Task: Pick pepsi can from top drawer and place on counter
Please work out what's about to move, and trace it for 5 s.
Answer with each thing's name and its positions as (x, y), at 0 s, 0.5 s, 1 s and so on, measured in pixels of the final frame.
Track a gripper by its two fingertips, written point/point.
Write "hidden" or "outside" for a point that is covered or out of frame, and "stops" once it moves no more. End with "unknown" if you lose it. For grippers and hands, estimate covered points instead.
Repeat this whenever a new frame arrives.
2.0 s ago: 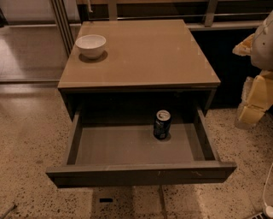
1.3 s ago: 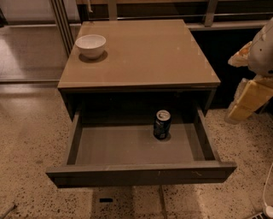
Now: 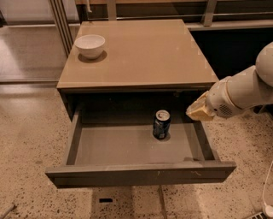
robot gripper: (187, 113)/(189, 109) (189, 120)/(191, 116) (189, 124)/(190, 120) (186, 126)/(188, 122) (179, 136)/(190, 116) (172, 138)/(186, 114) (165, 140)/(182, 112) (157, 138)/(171, 111) (150, 136)/(163, 109) (151, 131)/(160, 112) (151, 126)/(158, 111)

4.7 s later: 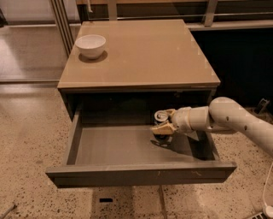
blue pepsi can: (161, 125) (160, 120) (159, 109) (159, 98) (161, 93) (167, 78) (168, 72) (168, 68) (168, 62) (167, 58) (166, 55)
robot gripper: (152, 129)/(159, 114) (151, 124)/(157, 109) (150, 113)/(157, 97) (150, 102)/(157, 85) (151, 96)/(159, 79) (157, 81)/(164, 64) (158, 75)/(166, 59) (158, 71)/(165, 56) (159, 63)/(165, 49) (158, 59)/(165, 45) (157, 55)/(164, 42)

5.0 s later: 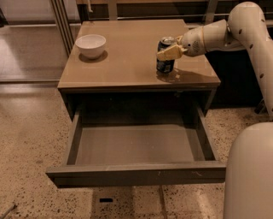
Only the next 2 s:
robot gripper: (157, 55)/(164, 42) (157, 56)/(164, 43) (157, 57)/(164, 44) (156, 59)/(164, 45) (155, 62)/(165, 43)

